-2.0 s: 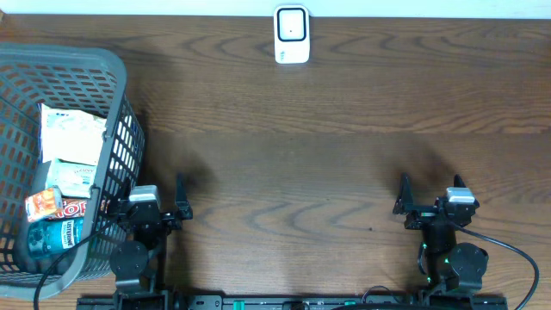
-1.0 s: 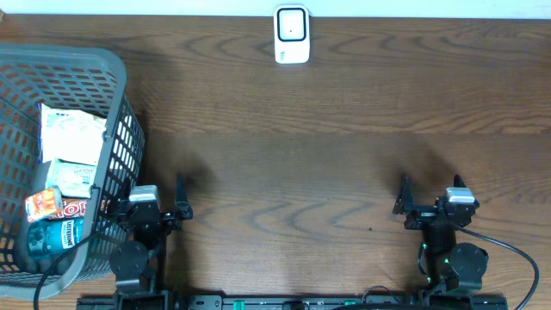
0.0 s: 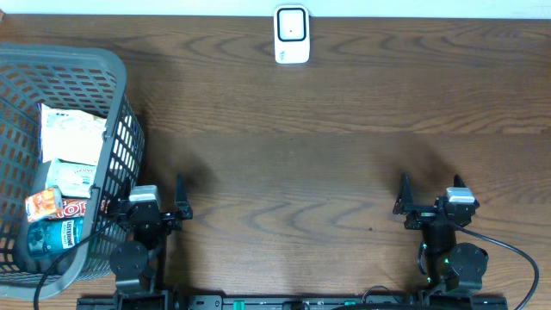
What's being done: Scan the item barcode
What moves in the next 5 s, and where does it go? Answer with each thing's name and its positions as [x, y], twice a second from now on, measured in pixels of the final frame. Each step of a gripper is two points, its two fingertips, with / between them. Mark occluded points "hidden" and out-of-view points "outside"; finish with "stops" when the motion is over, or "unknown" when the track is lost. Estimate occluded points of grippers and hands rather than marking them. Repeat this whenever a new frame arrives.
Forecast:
blue Listerine mouthwash bottle: [62, 235] [62, 235] hidden hidden [62, 235] [62, 235] [62, 235] hidden hidden hidden [29, 137]
left gripper: [127, 178]/[180, 173] [127, 178]/[180, 173] [103, 139]/[173, 137] [73, 90]/[164, 92] [21, 133]/[74, 128] [4, 195]/[30, 172] [28, 222]/[65, 192] [48, 243]/[71, 207] [31, 218]/[50, 186] [14, 192]/[28, 165] [18, 150]/[34, 128]

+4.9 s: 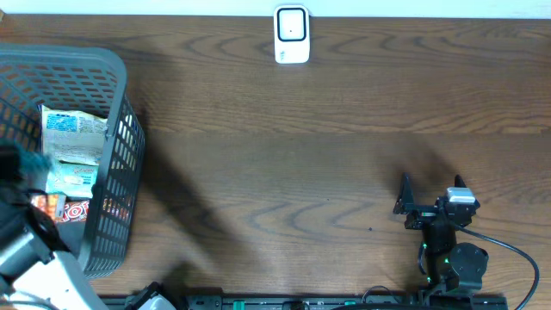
blue Listerine mouthwash bottle: [10, 158] [105, 50] [253, 138] [261, 150] [264, 155] stops
small orange tissue pack: [47, 208] [47, 208] [47, 208] [47, 208] hidden hidden [47, 208] [47, 208] hidden [36, 187] hidden
red TOP candy bar: [90, 209] [90, 209] [90, 209] [90, 209] [90, 209] [90, 209] [90, 209] [90, 209] [86, 207] [67, 196] [40, 209]
left gripper: [0, 172]/[10, 148] [90, 60]/[129, 48] [234, 133]/[263, 138] [242, 146]/[277, 149] [178, 135]/[222, 141] [66, 109]/[122, 120] [3, 170]/[34, 152] [22, 198]/[55, 177] [38, 213]/[60, 192] [24, 199]/[40, 180] [4, 194]/[21, 177]

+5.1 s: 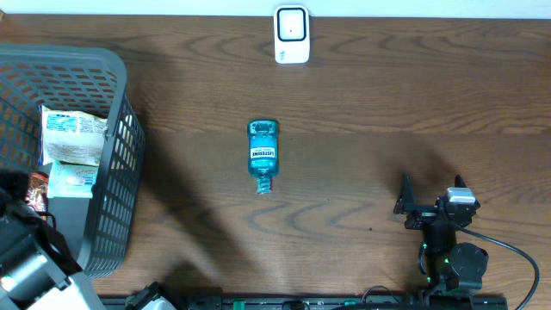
small orange tissue pack: hidden [59, 66] hidden [300, 146] stops
light teal wipes packet: [74, 180] hidden [74, 182] [74, 182] [74, 182] [74, 182] hidden hidden hidden hidden [64, 99]
white snack bag: [80, 138] [80, 138] [80, 140] [80, 140] [80, 140] [80, 140] [80, 140] [82, 141] [83, 145] stops
left gripper: [0, 194]/[17, 177] [47, 82]/[77, 76] [216, 124]/[240, 129] [280, 138]/[310, 151] [179, 56]/[232, 65] [47, 125]/[93, 127] [59, 151]/[99, 151] [66, 169]/[97, 169] [69, 167]/[92, 167] [46, 155]/[64, 152] [65, 109]/[84, 104]

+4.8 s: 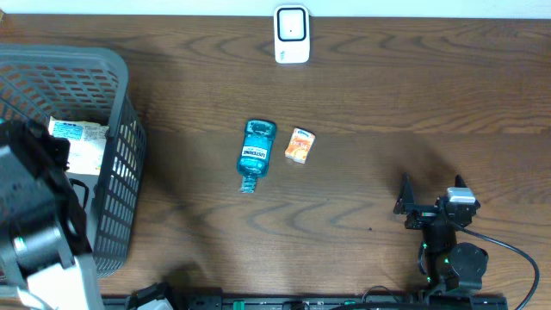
light teal wipes packet: [4, 136] [153, 43] [249, 101] [307, 135] stops
white snack bag: [84, 149] [84, 149] [84, 149] [84, 149] [84, 149] [84, 149] [84, 149] [84, 149] [79, 146] [55, 110] [147, 76]
left gripper: [10, 142]/[28, 133] [148, 59]/[169, 60] [237, 110]/[256, 118] [259, 116]/[284, 129] [181, 56]/[222, 69] [41, 95]/[82, 89] [37, 123]/[76, 113] [67, 142]/[96, 135] [66, 141]/[84, 136] [40, 113]/[58, 106] [134, 87]/[153, 90]

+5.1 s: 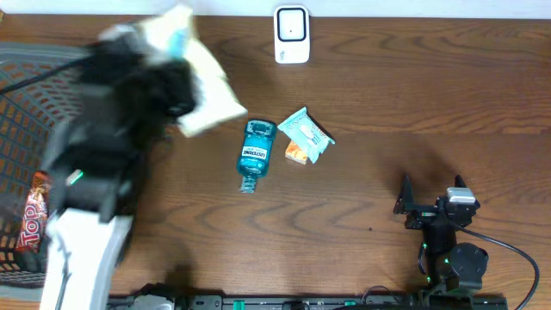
white snack bag: [182, 72] [287, 138] [307, 164] [301, 168] stops
left gripper: [170, 84]/[189, 90] [277, 129]/[293, 136] [298, 155]/[315, 161] [279, 135]/[312, 147] [145, 118]/[192, 127] [42, 135]/[91, 136] [31, 192]/[70, 182] [36, 199]/[74, 186] [41, 205]/[79, 191] [50, 203]/[82, 191] [51, 198]/[75, 188]

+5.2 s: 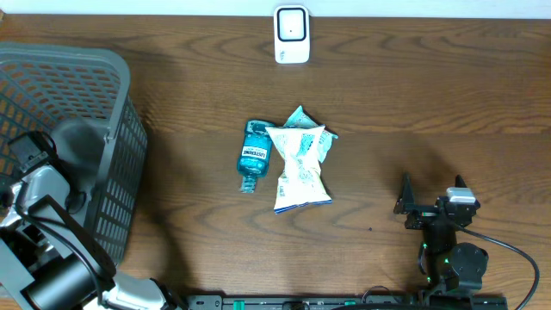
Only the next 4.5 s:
red TOP candy bar: hidden [68, 184] [84, 180] [94, 178] [102, 177] [90, 170] [54, 153] [106, 120] [190, 127] [225, 147]
left gripper: [50, 195]/[71, 186] [62, 181]/[81, 175] [69, 173]/[94, 167] [71, 171]/[101, 162] [81, 167]/[104, 158] [76, 160]/[91, 153] [43, 150]/[60, 142] [95, 121]/[113, 119] [181, 121]/[199, 123] [214, 134]/[242, 138]

